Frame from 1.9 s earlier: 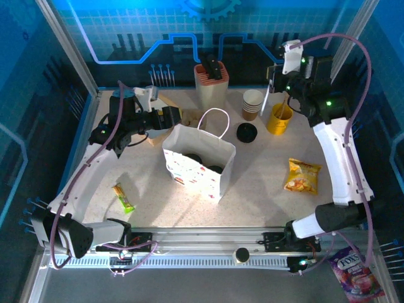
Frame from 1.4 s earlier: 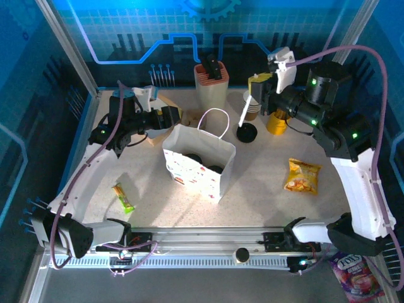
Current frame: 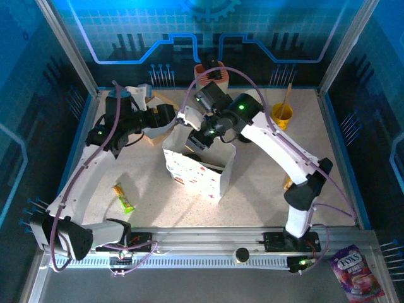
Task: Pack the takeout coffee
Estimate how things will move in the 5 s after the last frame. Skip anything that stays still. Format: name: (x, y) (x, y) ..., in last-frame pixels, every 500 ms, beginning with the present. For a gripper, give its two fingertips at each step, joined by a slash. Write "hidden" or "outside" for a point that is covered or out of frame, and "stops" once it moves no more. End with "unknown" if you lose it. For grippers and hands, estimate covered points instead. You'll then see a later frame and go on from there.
robot's left gripper: (159, 111)/(174, 109) (154, 116)/(171, 113) (141, 118)/(161, 112) (139, 115)/(158, 111) (141, 119)/(160, 117) (144, 116)/(161, 116) (151, 125)/(164, 127) (155, 127)/(162, 128) (157, 127)/(160, 127) (157, 126)/(160, 126) (156, 120)/(157, 120)
robot's right gripper: (189, 146)/(192, 140) (217, 118)/(228, 106) (247, 88)/(271, 84) (256, 98)/(280, 96) (256, 113)/(279, 110) (258, 118)/(282, 114) (259, 120)/(282, 116) (260, 121)/(283, 117) (259, 123)/(283, 119) stops

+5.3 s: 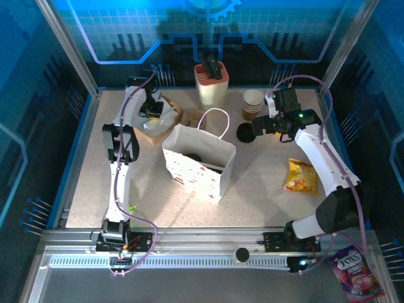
white paper napkin: (153, 112) (146, 97) (150, 87) (182, 99) (191, 111) (200, 123) (206, 135) (203, 144) (199, 153) stops
robot's left gripper: (156, 118)/(156, 118) (148, 99)/(148, 99) (148, 95)/(149, 95) (179, 124)/(179, 124) (195, 130)/(195, 130) (195, 140)/(195, 141) (193, 144)/(195, 149) (187, 134)/(192, 143) (153, 110)/(165, 111) (146, 117)/(159, 114) (147, 118)/(161, 116)
robot's right gripper: (258, 126)/(281, 122) (258, 127)/(281, 122) (256, 124)/(279, 119) (254, 118)/(278, 113) (260, 123)/(284, 119) (261, 124)/(285, 120) (260, 125)/(284, 122) (259, 127)/(282, 123) (247, 126)/(268, 121) (241, 127)/(262, 122) (243, 127)/(264, 121)

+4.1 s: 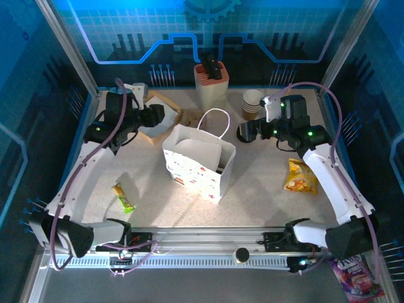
white paper napkin: (153, 118) (153, 118) (153, 118) (153, 118) (155, 119) (155, 119) (155, 119) (155, 119) (155, 118) (153, 115) (148, 107)
robot's left gripper: (148, 109)/(161, 109) (146, 117)/(160, 114) (147, 121)/(161, 119) (149, 126)/(160, 126) (151, 127)/(156, 127) (152, 127)/(153, 127) (148, 127)/(161, 127) (151, 128)/(156, 129) (152, 128)/(154, 128) (152, 127)/(153, 127) (145, 112)/(146, 112)

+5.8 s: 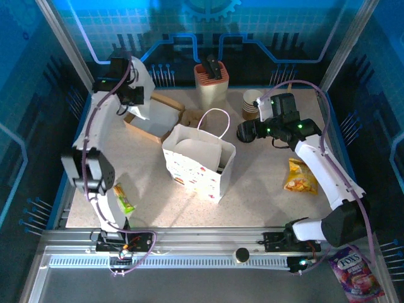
white paper napkin: (138, 87) (134, 65) (172, 82) (194, 110) (209, 130) (208, 140) (206, 148) (206, 152) stops
robot's left gripper: (136, 100)/(136, 100) (132, 85)/(132, 85) (157, 99)/(157, 100) (181, 127)/(181, 127) (189, 136)/(189, 137) (185, 141)/(187, 148) (189, 136)/(192, 145) (190, 122)/(200, 131) (143, 114)/(161, 114) (117, 140)/(138, 135) (122, 147)/(143, 144)
robot's right gripper: (241, 128)/(262, 122) (240, 124)/(261, 118) (240, 121)/(261, 115) (242, 123)/(263, 117) (245, 129)/(266, 123) (245, 130)/(267, 124) (245, 130)/(267, 124) (247, 127)/(270, 121) (266, 118)/(292, 113) (271, 131)/(296, 129) (267, 141)/(290, 139)

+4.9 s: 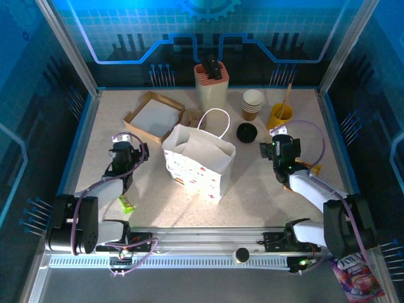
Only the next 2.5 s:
robot's left gripper: (120, 148)/(141, 145) (123, 144)/(144, 140) (124, 141)/(145, 138) (129, 141)/(150, 140) (123, 147)/(144, 145) (122, 145)/(143, 142)
robot's right gripper: (268, 143)/(291, 141) (264, 144)/(286, 142) (261, 143)/(283, 140) stops

